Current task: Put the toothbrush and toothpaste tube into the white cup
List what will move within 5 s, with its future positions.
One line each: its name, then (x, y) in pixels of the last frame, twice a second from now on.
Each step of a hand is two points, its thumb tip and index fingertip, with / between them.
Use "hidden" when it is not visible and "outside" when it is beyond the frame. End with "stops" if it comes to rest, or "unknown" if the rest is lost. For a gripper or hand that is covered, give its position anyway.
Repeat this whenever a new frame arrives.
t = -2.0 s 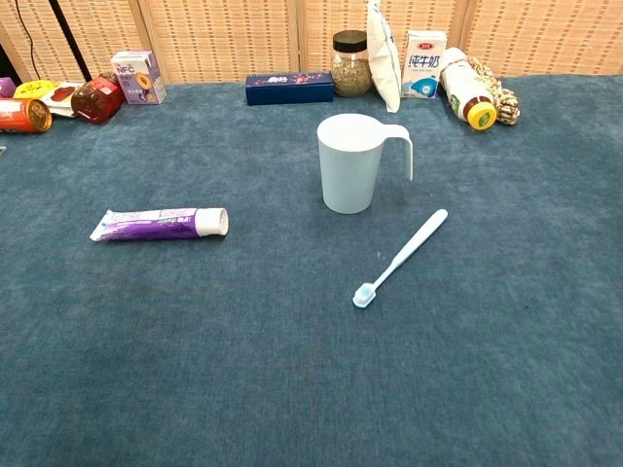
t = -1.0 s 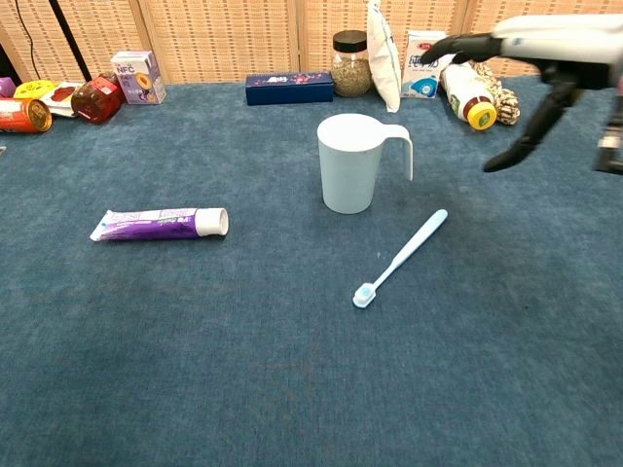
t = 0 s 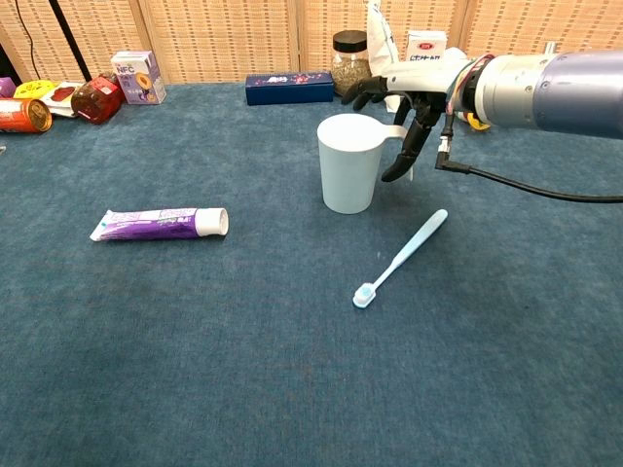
white cup with handle: (354, 161) (332, 167) (315, 190) (293, 227) (277, 242) (270, 239) (275, 240) stops
right robot hand: (383, 179)/(343, 101) (352, 180)/(323, 114) (336, 203)/(302, 136) (317, 244)/(272, 174) (299, 257)/(250, 186) (292, 245)/(231, 177) (291, 242)/(225, 173) (358, 158)/(287, 88) (464, 168)/(402, 126) (461, 216)/(422, 201) (440, 227)/(414, 219)

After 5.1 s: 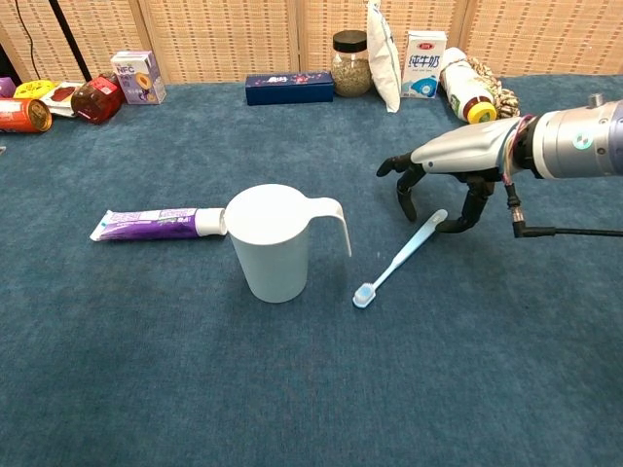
light blue toothbrush: (401, 258) (401, 258) (401, 258) (401, 258) (400, 257) (397, 255) (399, 242) (417, 184) (443, 101) (417, 94) (349, 119)
right robot hand: (436, 228)/(413, 220) (429, 224)/(409, 217) (433, 232)/(410, 217) (430, 236)/(414, 223) (428, 238)/(419, 227) (427, 240)/(422, 228) (431, 229)/(427, 215) (452, 172)/(448, 156) (481, 90)/(477, 71) (456, 77)/(451, 53) (387, 100)/(380, 75)

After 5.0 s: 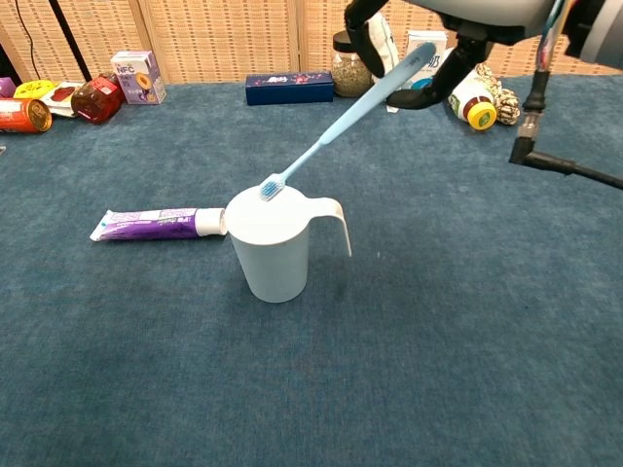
light blue toothbrush: (349, 119) (341, 120) (336, 154) (322, 191) (311, 207) stops
right robot hand: (387, 100)/(380, 75) (372, 102)/(364, 81) (369, 127)/(358, 109) (366, 137)/(321, 105) (416, 75)/(335, 40) (489, 3)/(428, 0) outside outside outside outside outside
left robot hand: outside outside outside outside outside outside (0, 195)/(68, 96) (60, 211)/(124, 120) (160, 239)/(217, 159) (197, 236)/(225, 185) (201, 224)/(221, 191)

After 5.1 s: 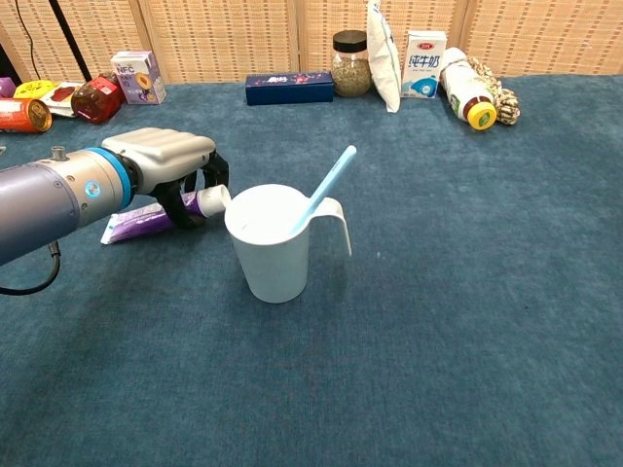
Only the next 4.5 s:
purple toothpaste tube: (168, 214) (163, 186) (164, 175) (169, 145) (165, 116) (162, 63) (180, 76) (208, 128) (231, 178) (268, 197)
left robot hand: (201, 222)/(221, 192) (186, 187)/(202, 156) (179, 168)/(189, 149) (168, 132)/(169, 118) (163, 102)/(164, 87) (155, 41)/(157, 25) (173, 57)/(176, 39) (205, 113)/(202, 95) (232, 132)/(235, 132) (244, 113)/(278, 92)

